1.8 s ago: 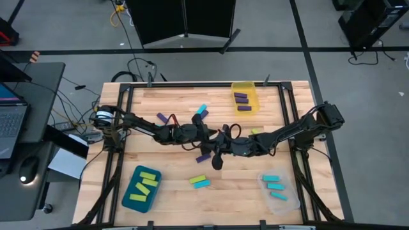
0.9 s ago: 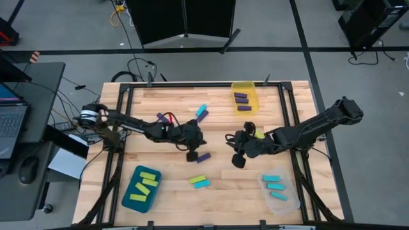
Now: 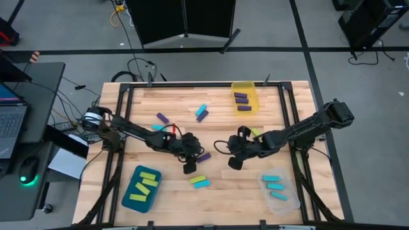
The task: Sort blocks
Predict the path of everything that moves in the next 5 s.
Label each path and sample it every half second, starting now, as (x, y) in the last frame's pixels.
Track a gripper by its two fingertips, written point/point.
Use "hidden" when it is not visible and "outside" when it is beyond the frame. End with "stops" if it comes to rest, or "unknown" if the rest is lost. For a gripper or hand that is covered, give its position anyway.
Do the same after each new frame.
purple block: (203, 158) (204, 158) (205, 157) (206, 155) (212, 149) (216, 148) (218, 149) (227, 131) (235, 114) hidden hidden
robot's left gripper: (200, 153)/(201, 160) (199, 153)/(201, 161) (200, 153)/(200, 160) (200, 153)/(200, 157) (206, 146)/(206, 150) (213, 146)/(214, 150) (214, 146)/(214, 150) (214, 140)/(215, 148) (216, 139)/(218, 149) stops
robot's right gripper: (227, 147)/(228, 144) (226, 145)/(227, 142) (224, 143)/(225, 140) (222, 148)/(223, 146) (216, 151)/(217, 144) (217, 152)/(218, 142) (219, 151)/(219, 145) (219, 148)/(220, 143) (239, 109)/(242, 105) (243, 97)/(247, 95) (242, 98)/(248, 94)

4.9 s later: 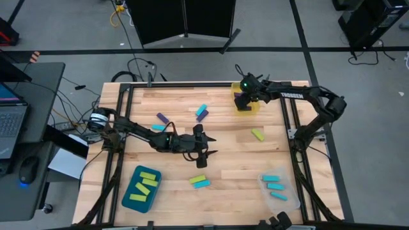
cyan block: (201, 110) (201, 110) (201, 110) (201, 110) (201, 110) (200, 109) (199, 109) (205, 122) (209, 134) (211, 142) (210, 147)
robot's left gripper: (216, 140)/(217, 150) (212, 140)/(213, 149) (209, 131)/(209, 134) (196, 113)/(198, 116) (197, 109)/(202, 114) (194, 107)/(198, 112) (194, 108)/(197, 112) (199, 118)/(200, 122) (208, 138)/(207, 141) (208, 143)/(206, 146) (207, 148)/(205, 150)
robot's right gripper: (243, 98)/(248, 95) (243, 96)/(249, 92) (234, 106)/(236, 104) (225, 123)/(228, 119) (223, 125)/(227, 120) (223, 125)/(227, 120) (223, 125)/(226, 120) (224, 133)/(226, 127) (220, 144)/(220, 137) (216, 146)/(217, 139) (216, 149)/(216, 141)

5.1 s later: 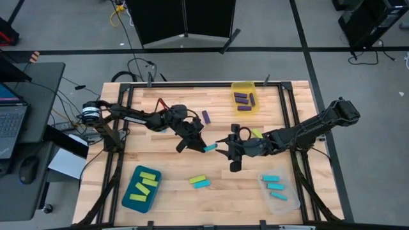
cyan block: (210, 148) (212, 149) (213, 150) (214, 147) (214, 150) (214, 150) (215, 152) (216, 153) (232, 163) (252, 174) (271, 186)
robot's left gripper: (207, 149)/(205, 151) (209, 150)/(207, 152) (209, 149)/(207, 152) (211, 147)/(209, 149) (210, 150)/(208, 152) (210, 151)/(208, 153) (212, 152)/(210, 154) (212, 152)/(211, 152) (215, 147)/(215, 148) (216, 145)/(216, 145) (216, 143)/(216, 143)
robot's right gripper: (216, 151)/(216, 143) (215, 155)/(214, 147) (215, 151)/(214, 151) (221, 150)/(221, 145) (221, 155)/(220, 145) (218, 155)/(216, 146) (217, 154)/(216, 149) (218, 155)/(217, 151) (231, 160)/(230, 157) (271, 180)/(272, 177) (278, 185)/(279, 182)

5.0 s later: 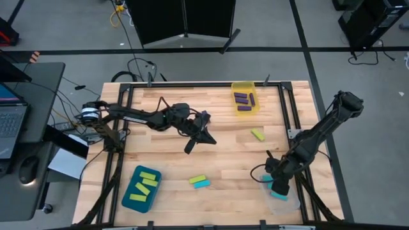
lime green block: (197, 179) (197, 179) (197, 179) (197, 179) (197, 179) (197, 179) (197, 179) (197, 178) (196, 176) (196, 174) (164, 179)
robot's left gripper: (216, 143)/(216, 143) (215, 143)/(215, 143) (211, 152)/(211, 152) (198, 155)/(198, 156) (188, 170)/(188, 173) (190, 171)/(190, 180) (191, 173)/(191, 184) (192, 172)/(193, 182) (196, 170)/(195, 177) (194, 173)/(193, 177) (158, 175)/(157, 180)
robot's right gripper: (278, 185)/(279, 182) (276, 186)/(277, 182) (262, 177)/(263, 171) (230, 164)/(230, 157) (220, 157)/(220, 151) stops

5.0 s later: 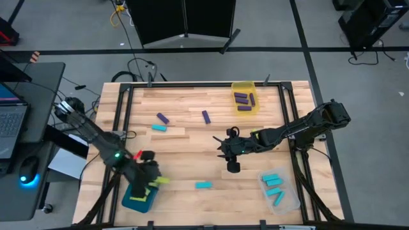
lime green block: (162, 180) (144, 184) (145, 185) stops
robot's left gripper: (156, 176)/(155, 180) (140, 182)/(139, 186) (140, 182)/(139, 189) (147, 173)/(147, 181) (168, 167)/(168, 168) (174, 142)/(174, 142) (163, 120)/(163, 120) (159, 120)/(159, 121) (164, 115)/(162, 122) (163, 116)/(161, 122) (175, 114)/(175, 117)
robot's right gripper: (218, 156)/(218, 150) (217, 153)/(217, 147) (217, 153)/(217, 147) (218, 149)/(218, 142) (220, 138)/(221, 131) (216, 138)/(218, 132) (217, 139)/(218, 133) (218, 142)/(219, 136) (219, 142)/(220, 136) (220, 142)/(220, 136) (223, 139)/(225, 134)

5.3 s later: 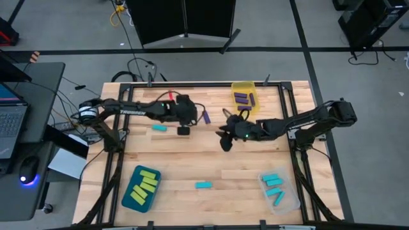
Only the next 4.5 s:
purple block: hidden (204, 119) (212, 119) (217, 118) (220, 118) hidden hidden hidden (242, 91) (242, 91)
robot's left gripper: (190, 113)/(190, 117) (203, 114)/(204, 117) (211, 118)/(212, 122) (212, 118)/(213, 122) (214, 119)/(214, 121) (216, 125)/(216, 126) (212, 125)/(212, 126) (210, 126)/(210, 127) (209, 126)/(209, 127) (210, 135)/(210, 135)
robot's right gripper: (216, 133)/(219, 129) (212, 123)/(215, 120) (212, 120)/(215, 117) (214, 119)/(216, 117) (219, 116)/(220, 114) (247, 95)/(249, 93) (241, 86)/(243, 86) (240, 86)/(246, 84) (246, 101)/(249, 99) (225, 151)/(226, 148)

